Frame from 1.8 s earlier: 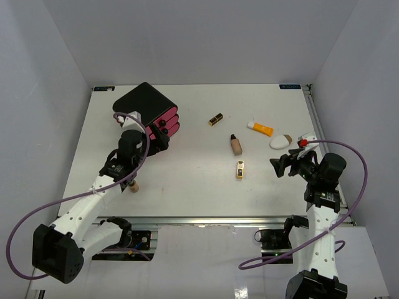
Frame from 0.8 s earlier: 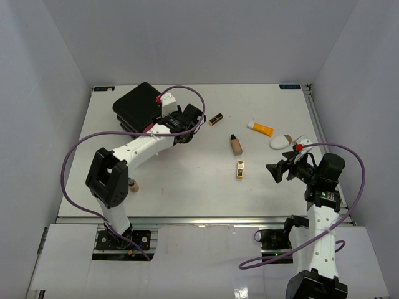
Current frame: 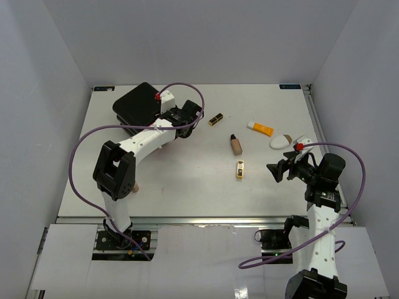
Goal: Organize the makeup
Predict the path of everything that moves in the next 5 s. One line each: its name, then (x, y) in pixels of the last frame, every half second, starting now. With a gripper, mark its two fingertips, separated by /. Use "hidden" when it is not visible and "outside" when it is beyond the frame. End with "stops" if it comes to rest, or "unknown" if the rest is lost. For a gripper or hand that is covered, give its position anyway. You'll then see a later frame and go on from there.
pink top drawer: (149, 110) (150, 111) (158, 119) (165, 125) (168, 128) (170, 129) stops
robot's left gripper: (156, 127)/(165, 122) (160, 127)/(166, 124) (167, 134)/(174, 131) (171, 137)/(178, 135) (173, 139)/(180, 136) (175, 141)/(182, 139) (179, 145)/(192, 140) (183, 148)/(201, 144) (188, 151)/(208, 151) (195, 157)/(213, 162) (193, 153)/(209, 165)

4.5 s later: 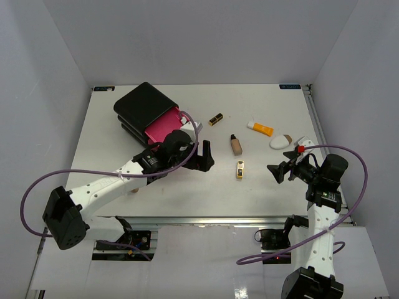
robot's left gripper: (195, 157)/(213, 162) (193, 153)/(209, 165) (171, 164)/(189, 168) (149, 177)/(165, 169) (146, 193)/(161, 183) (132, 199)/(145, 186) (128, 189)/(141, 178) (129, 185)/(136, 179) (136, 181)/(143, 175) (147, 158)/(157, 155) (165, 131)/(175, 133)

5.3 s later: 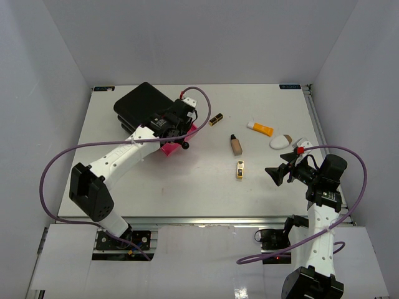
robot's left gripper: (169, 132)/(178, 136) (169, 133)/(177, 138) (169, 134)/(177, 138) (168, 133)/(176, 137) (169, 132)/(177, 137) (169, 131)/(178, 136) (168, 128)/(180, 135) (176, 120)/(190, 126) (168, 136)/(186, 143) (147, 143)/(165, 148) (145, 142)/(164, 147)
robot's right gripper: (265, 167)/(280, 155) (265, 167)/(280, 155) (265, 167)/(280, 155) (265, 167)/(280, 155) (265, 167)/(280, 155) (265, 167)/(280, 155) (265, 167)/(280, 155) (265, 167)/(280, 155) (260, 164)/(273, 153) (234, 152)/(247, 143) (229, 151)/(245, 144)

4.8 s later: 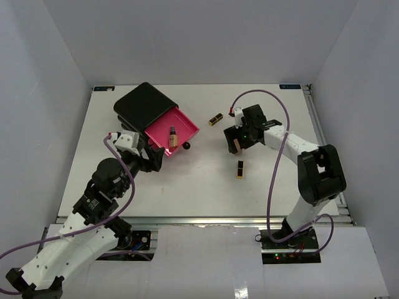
black drawer organizer: (145, 113) (145, 113) (145, 113) (145, 113) (145, 113) (145, 113) (145, 113) (145, 113) (145, 113) (140, 110) (136, 107)
pink top drawer: (171, 131) (171, 131) (171, 131) (171, 131) (171, 131) (172, 131) (172, 131) (172, 131) (172, 131) (167, 126) (162, 122)
pink middle drawer: (151, 117) (151, 117) (151, 117) (151, 117) (151, 117) (151, 117) (151, 117) (151, 117) (151, 117) (146, 114) (142, 111)
round foundation pump bottle: (173, 138) (173, 138) (173, 138) (173, 138) (173, 138) (173, 138) (174, 139) (174, 139) (174, 139) (168, 134) (164, 130)
flat tan foundation bottle: (236, 145) (236, 145) (236, 137) (213, 111) (193, 118) (181, 127) (183, 128) (183, 128) (183, 128) (177, 122) (173, 119)
robot's left gripper: (145, 142)/(164, 147) (145, 142)/(164, 147) (144, 142)/(163, 147) (144, 143)/(163, 147) (142, 142)/(161, 146) (142, 142)/(161, 147) (150, 145)/(168, 152) (200, 161)/(207, 168) (195, 156)/(199, 160) (186, 144)/(195, 154) (179, 131)/(190, 142)
robot's right gripper: (230, 151)/(245, 143) (230, 150)/(242, 145) (235, 146)/(240, 142) (208, 114)/(212, 108) (182, 126)/(185, 121) (180, 128)/(184, 122) (183, 130)/(190, 116) (244, 168)/(246, 159) (256, 155)/(259, 149) stops

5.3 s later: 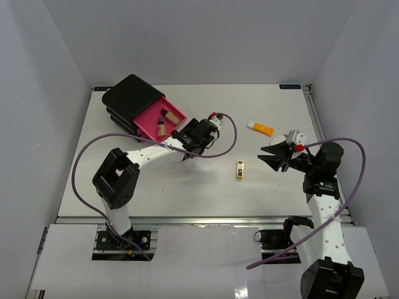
pink top drawer: (160, 120) (160, 120) (160, 120) (157, 116) (149, 112) (139, 104) (136, 101) stops
round foundation pump bottle: (161, 128) (161, 128) (161, 127) (158, 120) (149, 114) hidden hidden hidden hidden hidden hidden
flat tan foundation bottle: (170, 117) (170, 117) (170, 117) (166, 109) (158, 104) hidden hidden hidden hidden hidden hidden
robot's left gripper: (182, 133)/(192, 143) (179, 145)/(181, 147) (171, 134)/(175, 138) (170, 125)/(176, 132) (165, 116)/(174, 122) (155, 112)/(167, 118) (151, 106)/(166, 112) (151, 106)/(167, 111) (153, 106)/(171, 110) (151, 129)/(164, 126) (148, 131)/(159, 125)

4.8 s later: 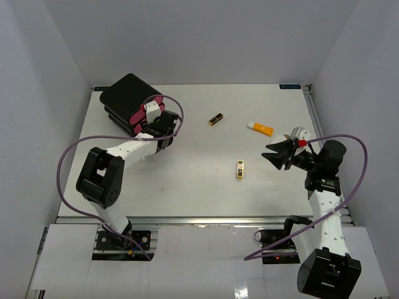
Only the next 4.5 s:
pink middle drawer: (138, 108) (138, 108) (138, 108) (138, 108) (142, 112) (152, 122) stops
robot's left gripper: (150, 135)/(162, 130) (147, 124)/(157, 119) (147, 122)/(156, 118) (148, 121)/(154, 119) (153, 126)/(158, 123) (164, 138)/(170, 135) (165, 141)/(175, 136) (172, 142)/(189, 140) (199, 137)/(214, 143) (209, 121)/(222, 131)

